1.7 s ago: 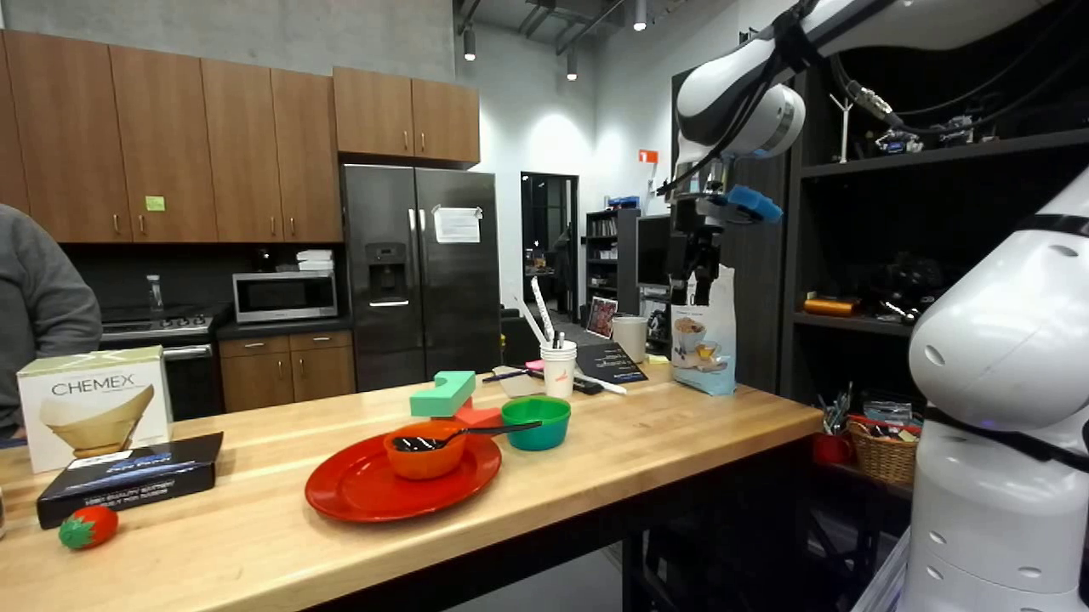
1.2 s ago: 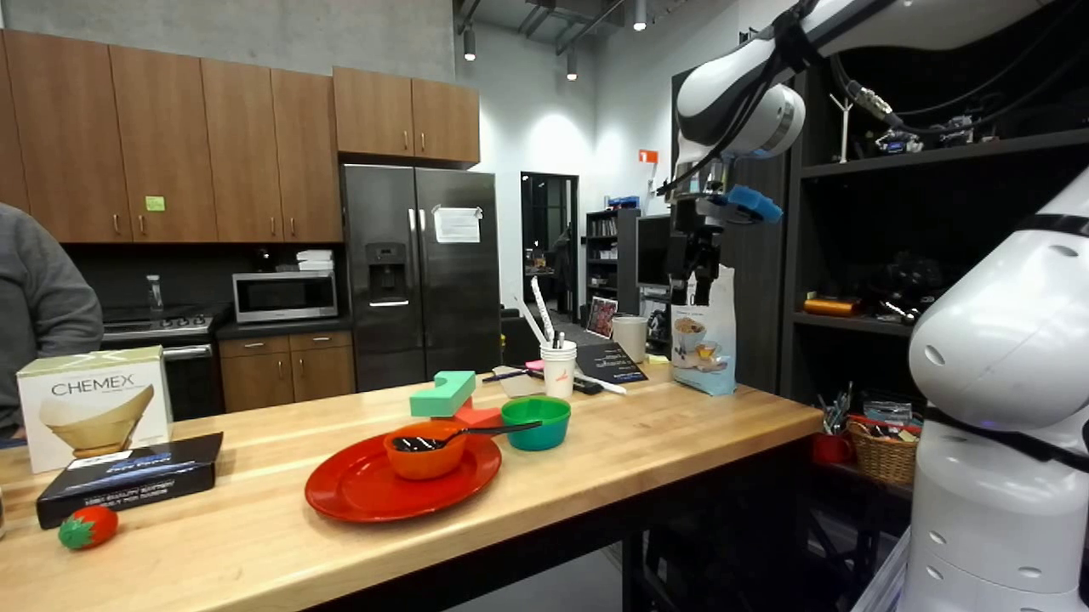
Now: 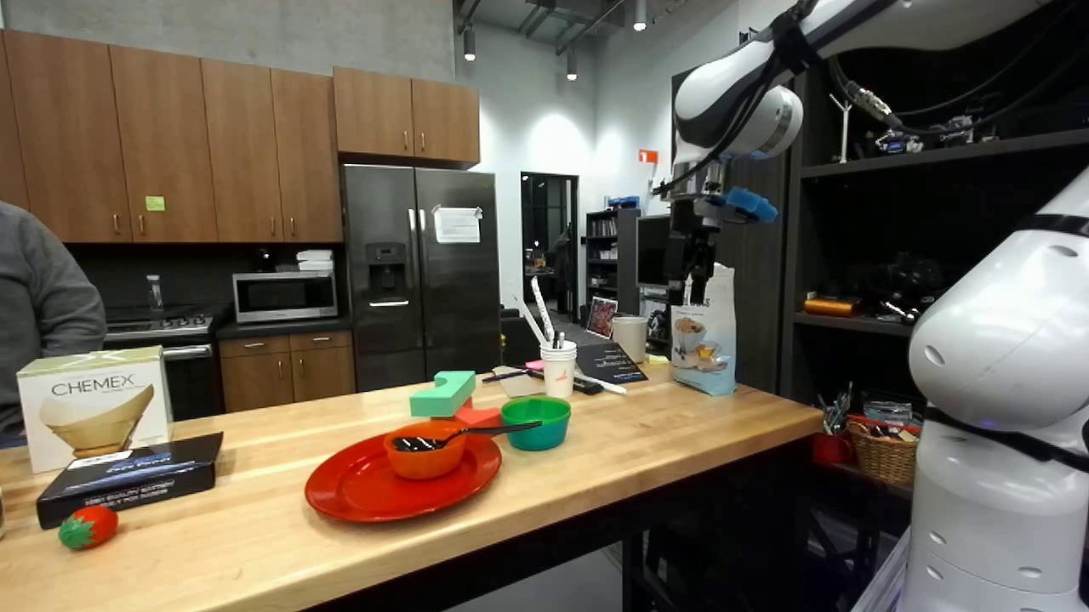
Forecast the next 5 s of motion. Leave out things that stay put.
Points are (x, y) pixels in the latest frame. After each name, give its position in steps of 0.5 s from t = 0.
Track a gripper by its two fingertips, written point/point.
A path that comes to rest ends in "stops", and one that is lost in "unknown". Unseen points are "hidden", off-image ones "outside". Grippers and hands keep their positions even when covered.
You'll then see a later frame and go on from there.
gripper: (694, 307)/(675, 309) (689, 307)/(678, 310) (682, 304)/(669, 309) (682, 305)/(671, 310) (695, 315)/(697, 320) (709, 318)/(724, 323) (712, 320)/(735, 324) (673, 303)/(710, 310) (662, 291)/(700, 299) (645, 290)/(677, 304) (602, 285)/(624, 307)

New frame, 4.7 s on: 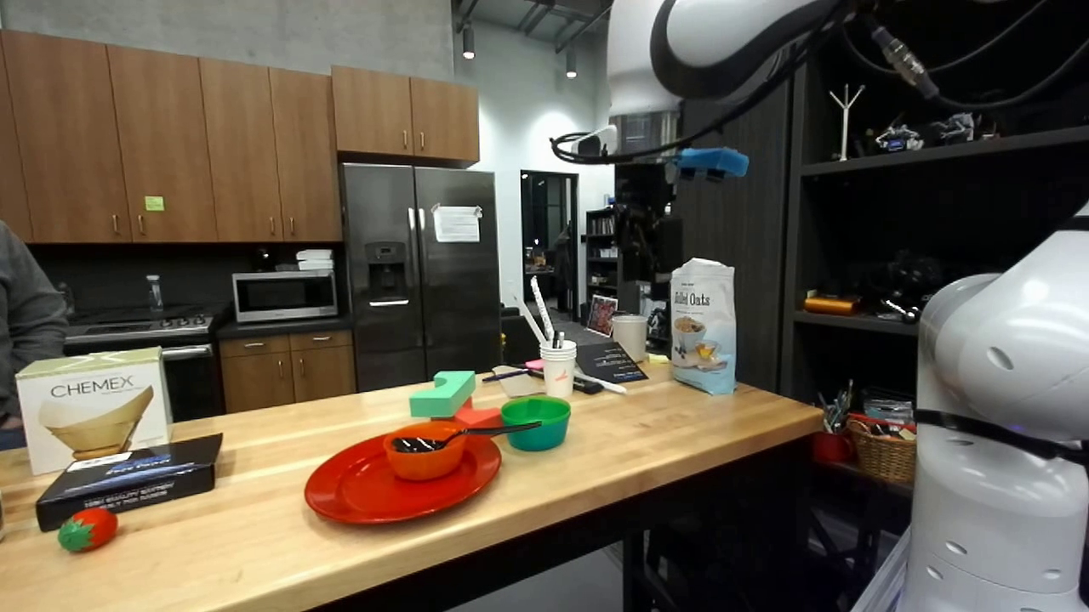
gripper: (626, 284)/(652, 303) (598, 285)/(619, 307) (566, 302)/(578, 320) (535, 317)/(542, 331) (523, 317)/(531, 329) (513, 341)/(520, 352) (500, 381)/(509, 394) (503, 395)/(518, 412) (502, 394)/(519, 411) (497, 402)/(506, 419) (500, 414)/(506, 431)

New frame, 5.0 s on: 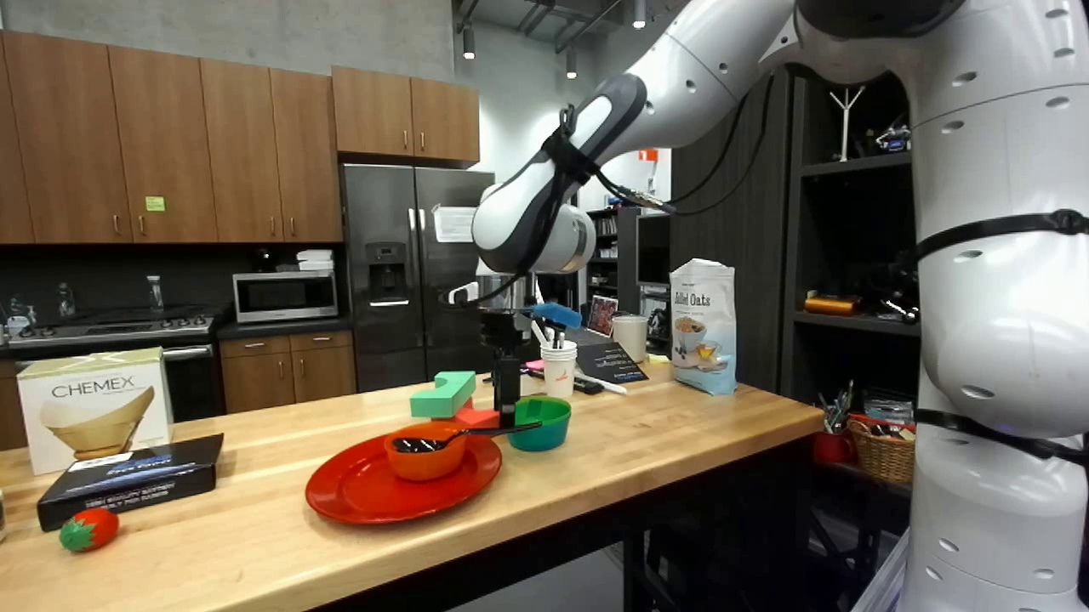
black slotted spoon: (459, 437) (459, 437) (459, 437) (459, 437) (456, 439) (451, 439) (449, 430) (453, 420) (449, 411) (446, 403) (450, 395)
gripper: (500, 414)/(506, 431) (503, 422)/(509, 439) (499, 429)/(504, 445) (505, 443)/(508, 457) (503, 444)/(506, 453) (501, 447)/(503, 450) (499, 435)/(500, 439) (505, 418)/(509, 423) (487, 406)/(494, 412) (488, 390)/(495, 395) (488, 377)/(494, 383)

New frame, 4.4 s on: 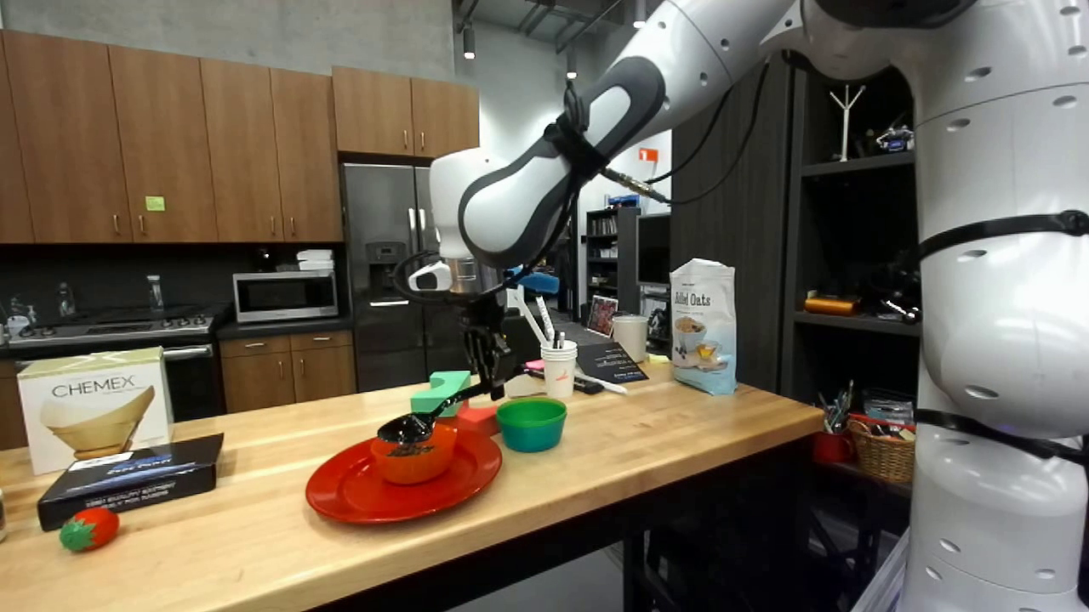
black slotted spoon: (446, 405) (449, 397) (452, 389) (454, 384) (452, 386) (448, 397) (446, 406) (449, 408) (443, 404) (450, 409) (458, 416)
gripper: (489, 393)/(496, 399) (486, 379)/(492, 385) (496, 372)/(502, 379) (497, 365)/(503, 372) (493, 372)/(499, 379) (489, 384)/(495, 391) (488, 388)/(494, 395) (490, 384)/(497, 391) (481, 378)/(488, 386) (490, 386)/(497, 393) (497, 391)/(505, 398)

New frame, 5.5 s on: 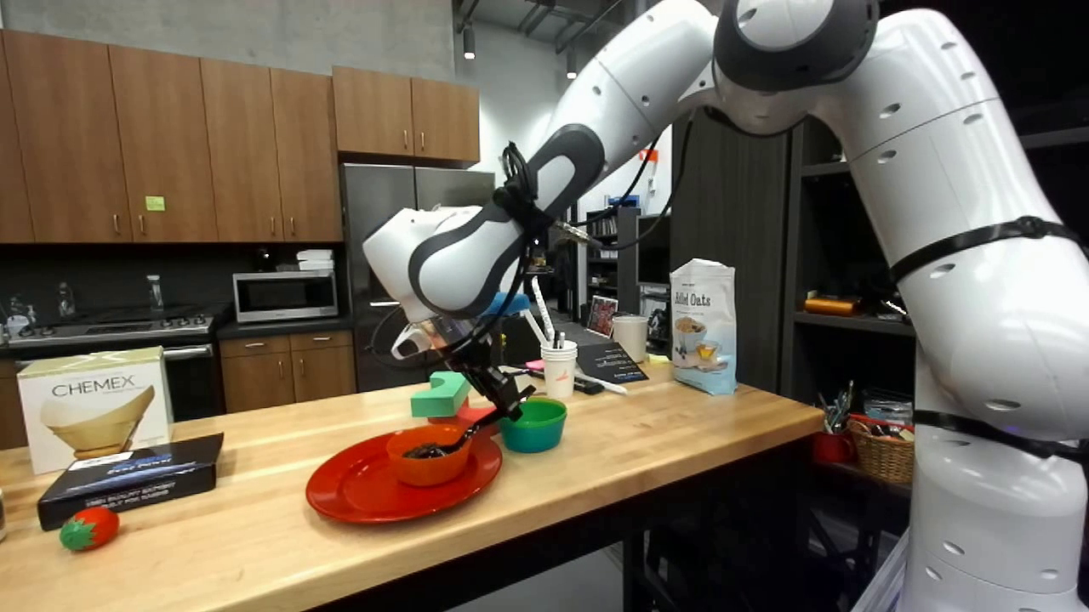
black slotted spoon: (468, 430) (471, 435) (469, 429) (465, 423) (462, 411) (462, 402) (464, 395) (469, 403) (474, 410) (478, 415) (479, 405)
gripper: (509, 415)/(517, 418) (521, 419)/(528, 421) (515, 410)/(521, 412) (513, 401)/(519, 403) (513, 393)/(518, 395) (514, 375)/(520, 377) (516, 373)/(522, 375) (520, 372)/(526, 373) (527, 373)/(533, 374) (532, 386)/(538, 388) (534, 380)/(539, 382)

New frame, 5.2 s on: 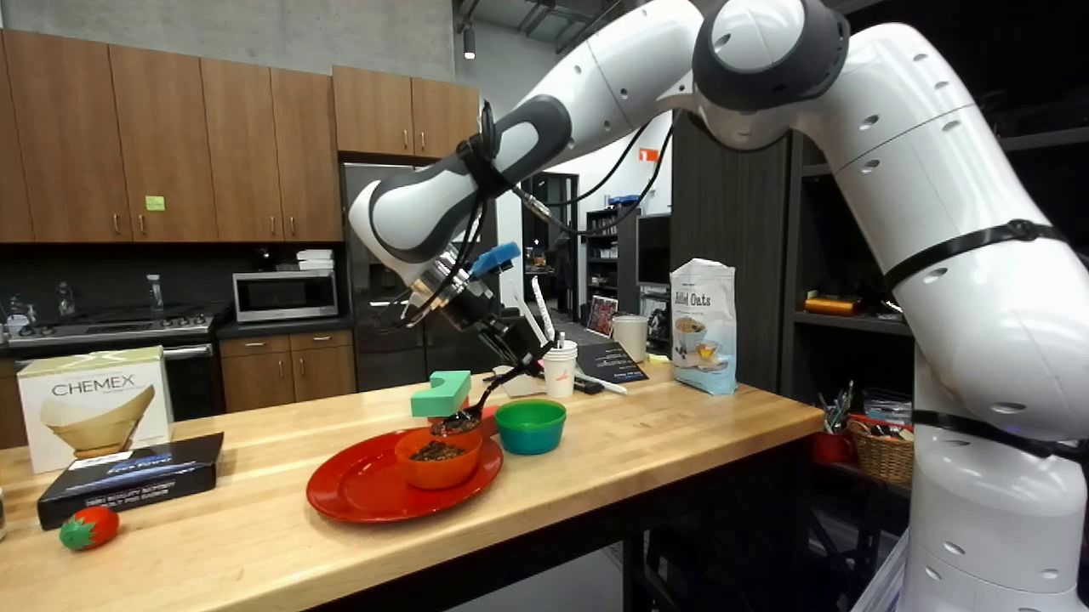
black slotted spoon: (480, 401) (477, 398) (473, 395) (470, 391) (476, 384) (487, 381) (481, 386) (477, 385) (479, 376) (479, 370) (466, 365)
gripper: (533, 372)/(538, 374) (525, 368)/(530, 369) (522, 368)/(526, 370) (513, 361)/(518, 364) (515, 345)/(521, 348) (523, 343)/(529, 345) (512, 350)/(518, 352) (504, 338)/(511, 340) (501, 325)/(508, 325) (495, 321)/(502, 320) (479, 313)/(486, 312)

